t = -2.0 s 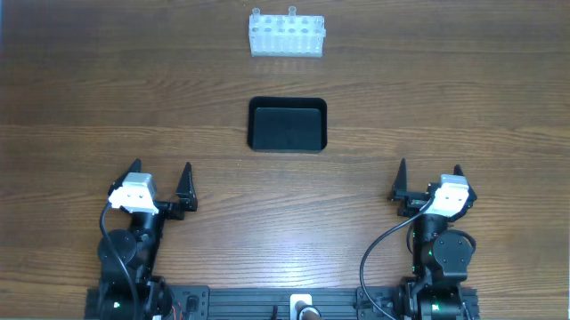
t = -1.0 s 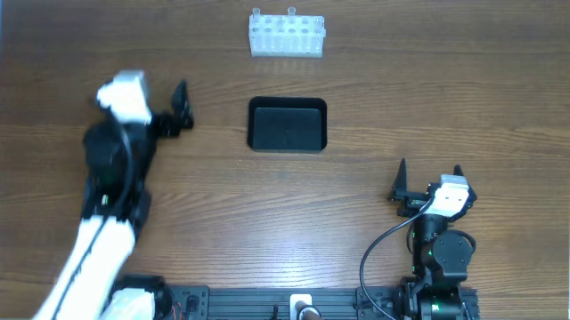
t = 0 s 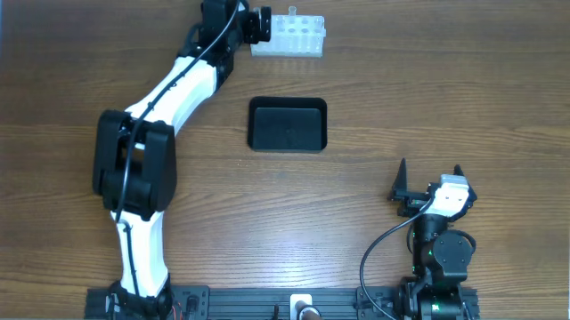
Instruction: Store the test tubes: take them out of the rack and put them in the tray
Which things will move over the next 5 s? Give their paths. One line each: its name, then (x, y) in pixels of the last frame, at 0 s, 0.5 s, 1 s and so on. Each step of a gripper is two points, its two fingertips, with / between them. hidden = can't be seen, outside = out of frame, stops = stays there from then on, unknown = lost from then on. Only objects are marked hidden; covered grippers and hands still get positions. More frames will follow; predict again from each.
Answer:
clear test tube: (256, 28) hidden hidden hidden hidden hidden hidden (260, 78) (263, 98) (264, 118) (262, 125)
left gripper: (227, 14)/(266, 16) (237, 15)/(264, 16) (246, 16)/(261, 17) (252, 17)/(260, 17) (252, 17)/(260, 17) (252, 18)/(260, 18) (254, 41)/(263, 42) (257, 64)/(266, 65) (259, 86)/(268, 88) (261, 105)/(270, 107) (259, 89)/(276, 91)

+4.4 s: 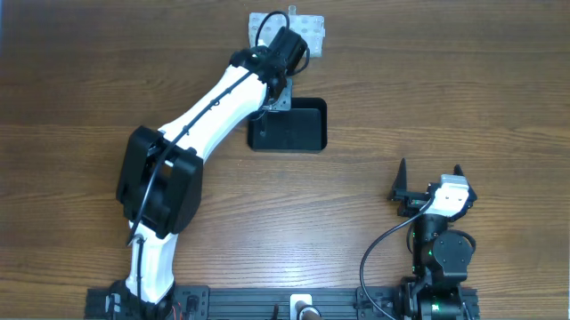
clear test tube: (265, 116) (263, 125) (259, 126) stops
clear test tube: hidden (288, 35) hidden hidden hidden hidden hidden hidden hidden (281, 110) (276, 115)
left gripper: (261, 103)/(270, 105) (260, 100)/(272, 102) (258, 46)/(290, 50) (259, 16)/(302, 21) (268, 21)/(301, 24) (281, 24)/(294, 25) (283, 24)/(292, 26) (283, 23)/(292, 24) (281, 53)/(290, 55) (279, 91)/(288, 94) (274, 95)/(288, 99)

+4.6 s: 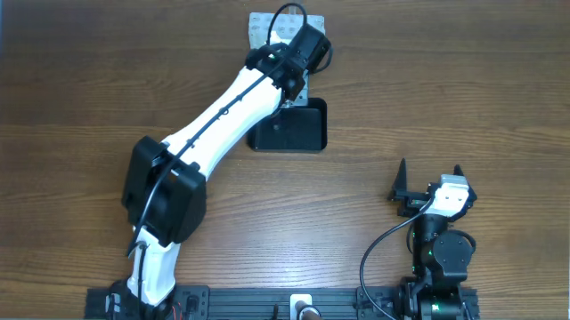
clear test tube: (281, 110) (275, 116) (269, 122) (265, 127) stops
left gripper: (279, 99)/(288, 101) (272, 95)/(288, 98) (266, 90)/(289, 96) (250, 91)/(280, 97) (194, 113)/(235, 118) (139, 135)/(189, 138) (124, 152)/(177, 153) (134, 158)/(184, 161) stops
right gripper: (403, 158)/(457, 164) (403, 158)/(457, 164) (403, 158)/(457, 164) (403, 158)/(457, 164) (403, 158)/(457, 164) (403, 158)/(457, 164) (403, 158)/(457, 164) (403, 158)/(457, 164) (404, 157)/(457, 164) (405, 155)/(459, 162) (394, 145)/(448, 150)

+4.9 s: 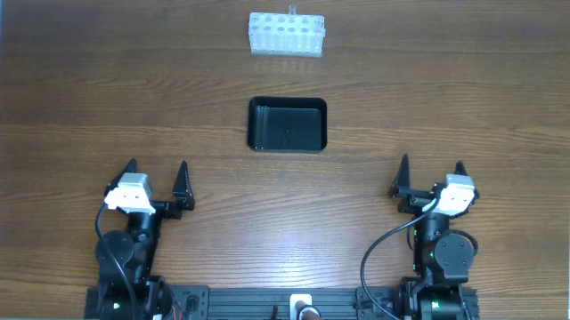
right gripper: (406, 154)/(460, 160) (347, 110)/(399, 112) (288, 66)/(339, 64) (252, 26)/(301, 24) (263, 19)/(310, 17) (271, 19)/(307, 18) (281, 19)/(297, 18) (286, 18)/(297, 18) (288, 18)/(297, 18) (288, 18)/(297, 18) (304, 10)/(313, 10)

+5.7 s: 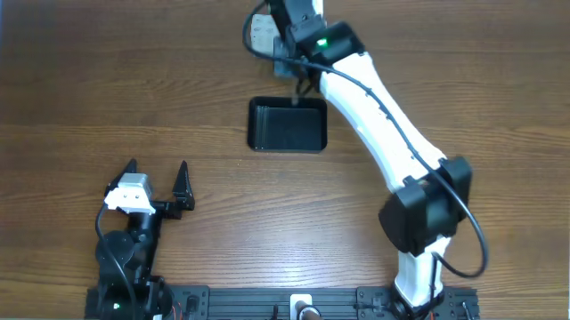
clear test tube: (297, 84) (288, 116) (287, 121) (286, 125) stops
right gripper: (293, 73)/(302, 73) (284, 104)/(293, 105) (280, 105)/(295, 106) (275, 105)/(297, 108) (283, 70)/(317, 71) (299, 19)/(345, 19) (305, 25)/(345, 26) (311, 26)/(338, 27) (316, 27)/(331, 28) (321, 23)/(330, 23) (328, 15)/(338, 16)

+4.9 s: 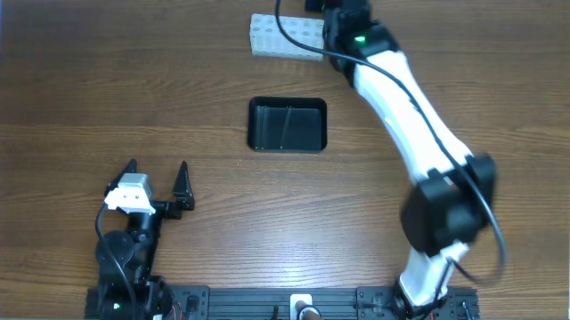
clear test tube: hidden (325, 75) (314, 105) (304, 123) (301, 128) (303, 130) stops
right gripper: (330, 3)/(338, 4) (324, 64)/(334, 66) (313, 93)/(322, 94) (302, 108)/(311, 110) (326, 100)/(342, 101) (372, 81)/(400, 81) (417, 62)/(458, 61) (424, 106)/(472, 114) (411, 146)/(463, 156) (405, 154)/(459, 162) (404, 157)/(458, 165)

